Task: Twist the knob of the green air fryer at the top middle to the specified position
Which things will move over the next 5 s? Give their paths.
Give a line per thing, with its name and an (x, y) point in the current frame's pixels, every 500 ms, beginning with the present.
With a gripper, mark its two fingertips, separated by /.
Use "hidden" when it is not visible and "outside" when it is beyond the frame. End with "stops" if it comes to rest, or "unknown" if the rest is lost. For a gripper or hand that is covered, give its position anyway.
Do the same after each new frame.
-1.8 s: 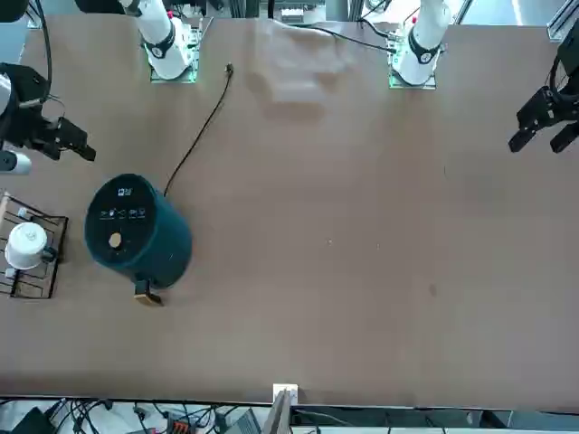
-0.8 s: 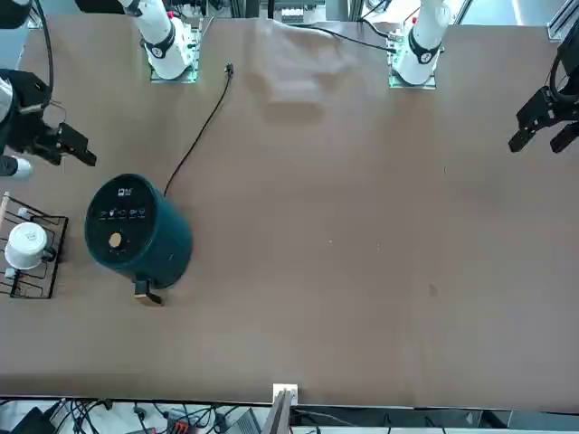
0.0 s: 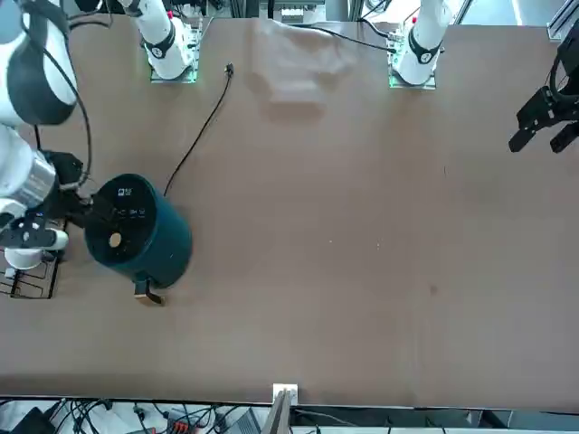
left gripper: (117, 220)/(87, 226) (129, 236)/(100, 242) (128, 242)/(100, 247) (129, 241)/(102, 246) (128, 238)/(101, 243) (126, 235)/(99, 241) (126, 235)/(99, 241) (125, 237)/(100, 241) (124, 238)/(101, 242) (122, 240)/(105, 242) (121, 241)/(109, 243)

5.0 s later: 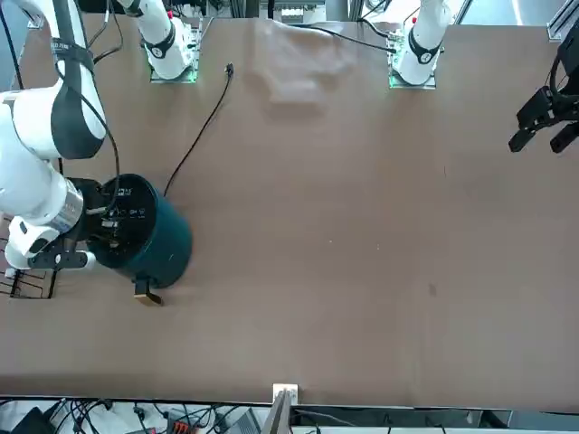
left gripper: (121, 241)/(109, 243) (121, 241)/(109, 243) (121, 241)/(110, 244) (121, 240)/(110, 244) (121, 238)/(110, 245) (120, 237)/(111, 246) (119, 235)/(112, 247) (121, 232)/(110, 250) (120, 223)/(105, 248) (117, 210)/(95, 236) (107, 192)/(77, 203)

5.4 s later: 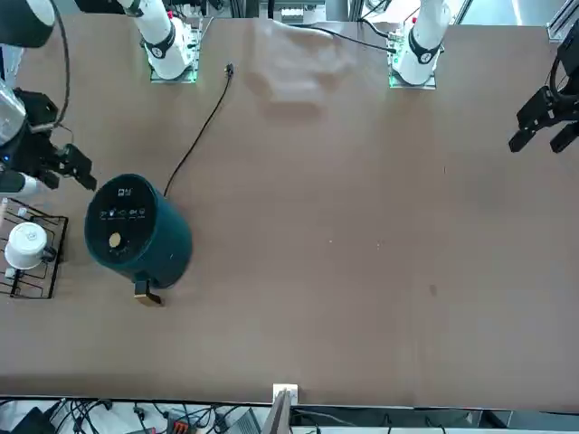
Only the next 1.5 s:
left gripper: (94, 187)/(57, 186) (81, 162)/(44, 158) (79, 151)/(42, 146) (77, 149)/(40, 145)

